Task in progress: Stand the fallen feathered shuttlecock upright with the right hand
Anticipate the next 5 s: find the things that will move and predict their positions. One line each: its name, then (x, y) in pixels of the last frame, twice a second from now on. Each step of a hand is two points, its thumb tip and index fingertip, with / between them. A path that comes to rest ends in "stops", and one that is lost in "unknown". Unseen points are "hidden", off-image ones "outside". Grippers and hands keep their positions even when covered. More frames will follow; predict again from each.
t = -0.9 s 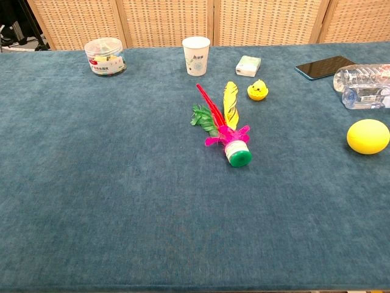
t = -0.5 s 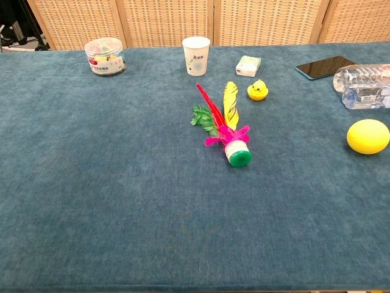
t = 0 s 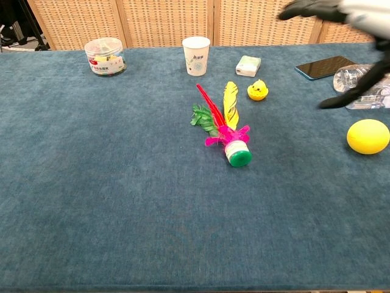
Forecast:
colorful feathered shuttlecock: (224, 125) (224, 125) (224, 125) (224, 125) (250, 120) (255, 118) (254, 119) (246, 119) (250, 118) (269, 107) (284, 98)
right robot hand: (320, 106)/(279, 17) (221, 128)/(172, 59) (214, 146)/(165, 84) (218, 160)/(171, 100) (244, 134)/(214, 98) (254, 113)/(219, 58) (251, 113)/(209, 48) (235, 145)/(189, 84) (246, 157)/(201, 102) (284, 141)/(240, 89) (314, 117)/(272, 62)

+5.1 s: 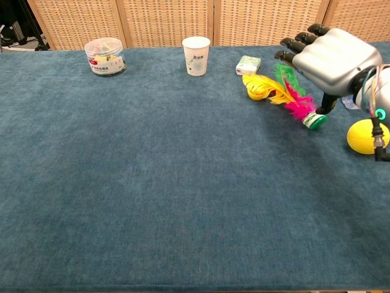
colorful feathered shuttlecock: (285, 98) (281, 98) (281, 98) (281, 98) (282, 98) (282, 95) (284, 80) (273, 64) (280, 85) (285, 100) (292, 104)
right robot hand: (318, 112)/(276, 56) (302, 82)/(292, 38) (297, 88)/(300, 65) (284, 81)/(290, 69) (284, 82)/(288, 74) (285, 78)/(288, 69) (289, 63)/(292, 53) (287, 52)/(293, 40) (294, 68)/(299, 60) (305, 98)/(309, 91) (325, 101)/(316, 75)

